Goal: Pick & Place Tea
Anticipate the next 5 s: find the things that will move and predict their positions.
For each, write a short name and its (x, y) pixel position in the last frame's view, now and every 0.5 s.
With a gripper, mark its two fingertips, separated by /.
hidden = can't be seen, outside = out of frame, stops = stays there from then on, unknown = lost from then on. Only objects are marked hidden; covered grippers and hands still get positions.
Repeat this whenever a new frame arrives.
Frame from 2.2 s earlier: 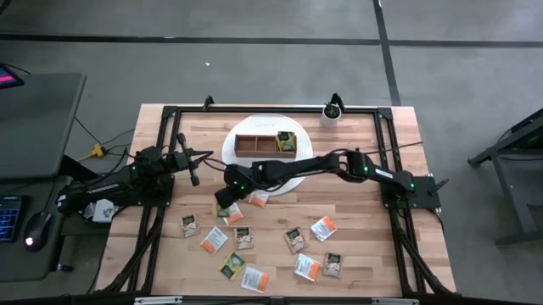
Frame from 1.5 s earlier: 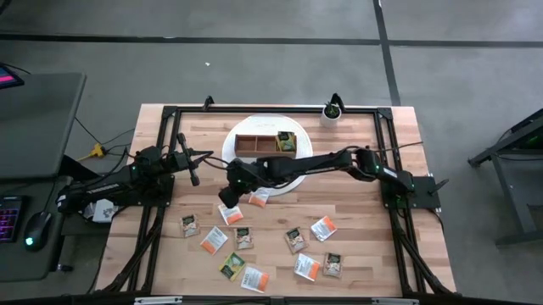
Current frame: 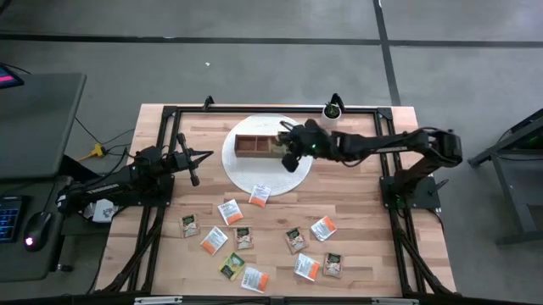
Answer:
robot's right gripper: (281, 142)/(281, 142) (285, 130)/(285, 130) (287, 132)/(287, 132) (289, 134)/(289, 134) (289, 136)/(289, 136) (288, 137)/(292, 132) (299, 152)/(304, 145) (312, 188)/(317, 182) (323, 225)/(328, 218) (342, 251)/(344, 238) (335, 264)/(336, 251)

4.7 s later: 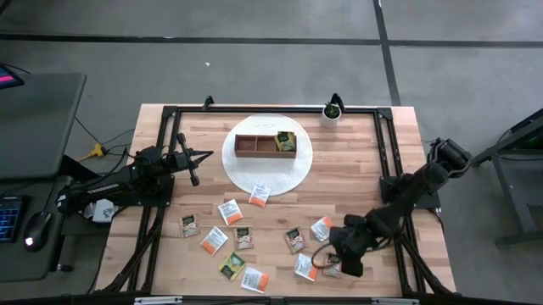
robot's right gripper: (342, 260)/(343, 246) (335, 265)/(336, 251) (334, 264)/(335, 251) (332, 261)/(333, 248) (334, 265)/(335, 252) (333, 262)/(334, 251) (334, 254)/(335, 252) (327, 246)/(327, 246) (314, 218)/(314, 218) (279, 171)/(279, 171) (260, 143)/(260, 143)

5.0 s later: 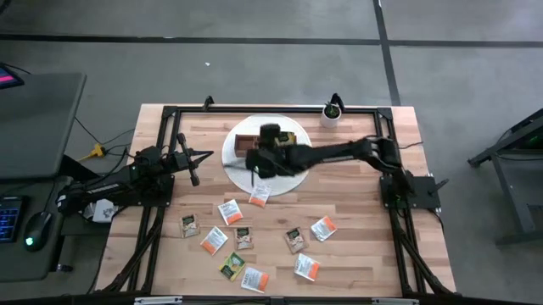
robot's right gripper: (260, 143)/(260, 143) (262, 131)/(262, 131) (265, 134)/(265, 134) (267, 136)/(267, 135) (267, 136)/(267, 133) (266, 140)/(266, 134) (265, 140)/(266, 130) (270, 156)/(272, 145) (260, 181)/(262, 170) (258, 193)/(261, 183) (259, 193)/(262, 183)

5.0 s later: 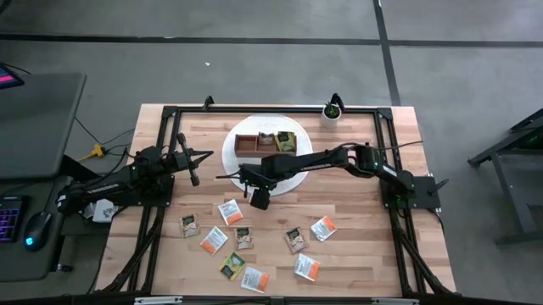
robot's right gripper: (259, 193)/(262, 183) (260, 195)/(263, 186) (262, 190)/(262, 190) (260, 182)/(260, 181) (250, 148)/(250, 148) (246, 135)/(246, 135) (246, 134)/(246, 134) (245, 134)/(245, 133) (247, 132)/(247, 130) (246, 136)/(246, 131) (253, 138)/(255, 130)

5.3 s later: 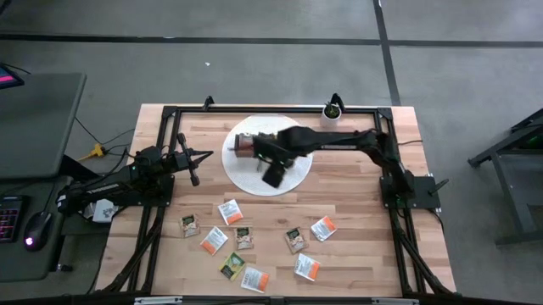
robot's right gripper: (277, 169)/(281, 161) (320, 217)/(321, 207) (327, 233)/(319, 227) (321, 236)/(312, 234) (322, 236)/(314, 235) (319, 235)/(312, 234) (319, 235)/(315, 234) (308, 226)/(308, 225) (298, 205)/(298, 205) (260, 166)/(260, 166) (236, 140)/(236, 140)

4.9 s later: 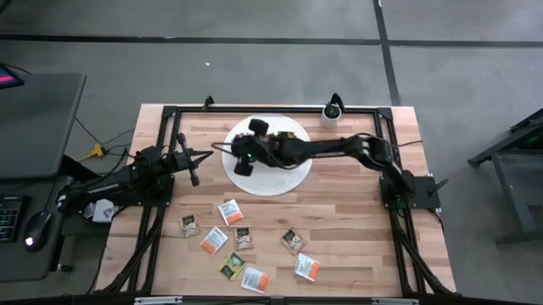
robot's right gripper: (238, 143)/(238, 143) (240, 132)/(240, 132) (243, 132)/(243, 132) (245, 132)/(245, 132) (243, 134)/(243, 133) (241, 135)/(244, 130) (242, 145)/(245, 138) (271, 209)/(268, 202) (301, 245)/(294, 241) (304, 266)/(295, 262) (305, 267)/(296, 263)

